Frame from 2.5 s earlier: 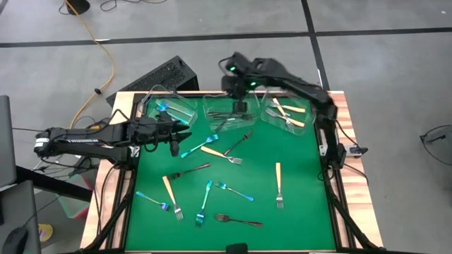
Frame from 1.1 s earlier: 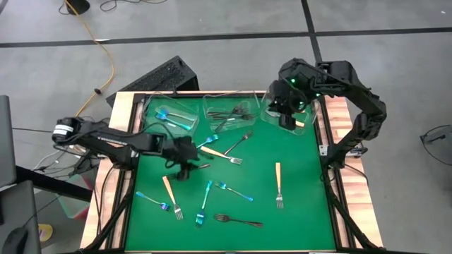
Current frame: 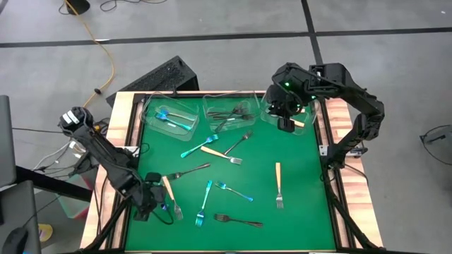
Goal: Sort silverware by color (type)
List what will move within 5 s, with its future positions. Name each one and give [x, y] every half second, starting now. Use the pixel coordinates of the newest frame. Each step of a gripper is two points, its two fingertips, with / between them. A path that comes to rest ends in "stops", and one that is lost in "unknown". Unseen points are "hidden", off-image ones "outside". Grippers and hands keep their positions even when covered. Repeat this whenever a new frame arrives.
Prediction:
small iridescent blue fork: [153, 201] [153, 201] [153, 201] [167, 193] [173, 169] [183, 149] [198, 140] [203, 139] [203, 138] [205, 134] [199, 125]
robot's left gripper: [158, 200]/[156, 206] [155, 201]/[152, 207] [154, 200]/[154, 201] [168, 192]/[168, 192] [175, 157]/[175, 157] [188, 150]/[188, 150] [205, 141]/[205, 141] [209, 139]/[209, 139] [209, 138]/[209, 138] [208, 138]/[208, 140] [198, 133]/[199, 136]
robot's right gripper: [269, 114]/[269, 111] [268, 114]/[269, 111] [268, 114]/[268, 111] [262, 119]/[262, 115] [226, 132]/[225, 128] [210, 144]/[209, 140] [200, 149]/[200, 133] [200, 148]/[200, 132] [201, 138]/[201, 135] [203, 134]/[203, 133] [209, 123]/[209, 122]

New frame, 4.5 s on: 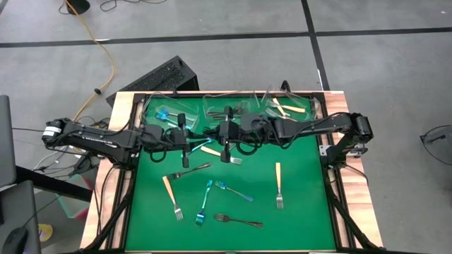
small iridescent blue fork: [205, 134] [199, 125] [194, 117] [188, 108] [181, 111] [177, 114] stops
robot's left gripper: [208, 138]/[208, 140] [198, 133]/[199, 136] [191, 134]/[192, 137] [178, 132]/[178, 135] stops
robot's right gripper: [203, 134]/[203, 133] [209, 123]/[209, 122] [202, 110]/[202, 110] [184, 106]/[185, 106] [169, 107]/[170, 107] [173, 111]/[174, 110] [177, 112]/[178, 112] [180, 113]/[180, 112] [179, 115]/[182, 110] [178, 105]/[181, 98] [218, 88]/[219, 79]

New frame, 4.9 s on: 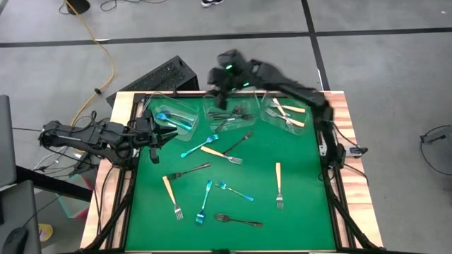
robot's left gripper: [177, 129]/[177, 133] [181, 137]/[181, 140] [186, 141]/[187, 144] [186, 140]/[187, 144] [186, 142]/[187, 146] [186, 143]/[187, 146] [184, 169]/[183, 172] [179, 194]/[177, 197] [173, 196]/[168, 201] [174, 194]/[168, 199] [175, 192]/[169, 197]
robot's right gripper: [207, 92]/[208, 84] [266, 88]/[267, 78] [295, 102]/[297, 93] [278, 117]/[279, 109] [276, 128]/[277, 120] [271, 132]/[271, 125] [270, 137]/[270, 130] [268, 141]/[268, 134] stops

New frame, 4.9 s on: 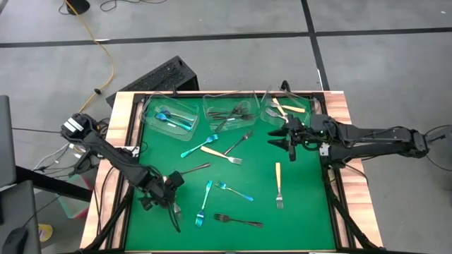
wooden-handled fork: [172, 198] [173, 198] [175, 196] [184, 185] [193, 175] [196, 164] [198, 157] [201, 152] [191, 145] stops
robot's left gripper: [174, 193]/[168, 198] [173, 193]/[169, 196] [172, 195]/[172, 196] [182, 187]/[181, 188] [194, 174]/[194, 175] [201, 165]/[201, 166] [205, 157]/[204, 158] [205, 154]/[204, 155] [193, 145]/[193, 146] [192, 144]/[192, 146] [192, 141]/[192, 142]
robot's right gripper: [267, 141]/[267, 134] [267, 142]/[268, 135] [267, 142]/[267, 135] [267, 142]/[267, 135] [266, 138]/[266, 131] [254, 137]/[254, 129] [241, 135]/[242, 128] [239, 140]/[239, 133] [239, 144]/[238, 136] [239, 142]/[239, 135] [240, 136]/[240, 129]

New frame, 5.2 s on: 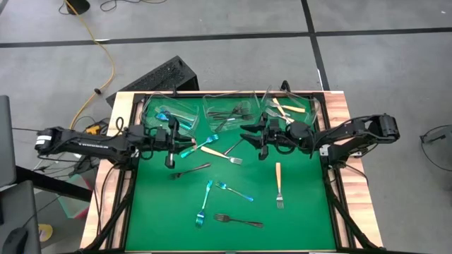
wooden-handled fork: [194, 142] [198, 141] [200, 141] [203, 141] [203, 140] [204, 140] [205, 140] [205, 140] [205, 139] [206, 139] [215, 139]
robot's left gripper: [195, 141]/[195, 142] [201, 143]/[201, 144] [202, 142]/[202, 144] [206, 142]/[206, 143] [206, 141]/[206, 143] [206, 141]/[206, 142] [207, 141]/[207, 142] [207, 140]/[207, 142] [207, 140]/[207, 141] [207, 139]/[207, 140] [206, 135]/[207, 142]
robot's right gripper: [240, 134]/[241, 127] [221, 138]/[222, 131] [212, 142]/[212, 134] [206, 142]/[207, 130] [206, 143]/[207, 131] [206, 145]/[207, 133] [203, 141]/[205, 128] [203, 139]/[204, 129] [204, 136]/[204, 131] stops

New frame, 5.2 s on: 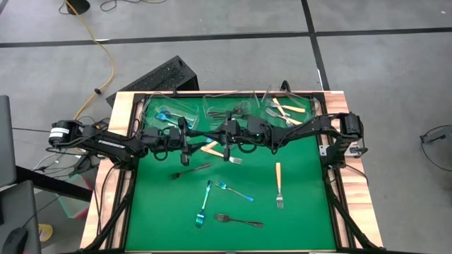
wooden-handled fork: [219, 140] [229, 140] stops
robot's left gripper: [206, 134]/[207, 143] [207, 140]/[208, 147] [207, 140]/[208, 147] [209, 139]/[210, 147] [211, 141]/[212, 149] [208, 142]/[209, 150] [218, 151]/[218, 158] [218, 151]/[218, 158] stops
robot's right gripper: [204, 133]/[204, 133] [205, 134]/[205, 132] [205, 137]/[205, 134] [222, 132]/[223, 129] [253, 131]/[253, 127] [256, 138]/[256, 135] stops

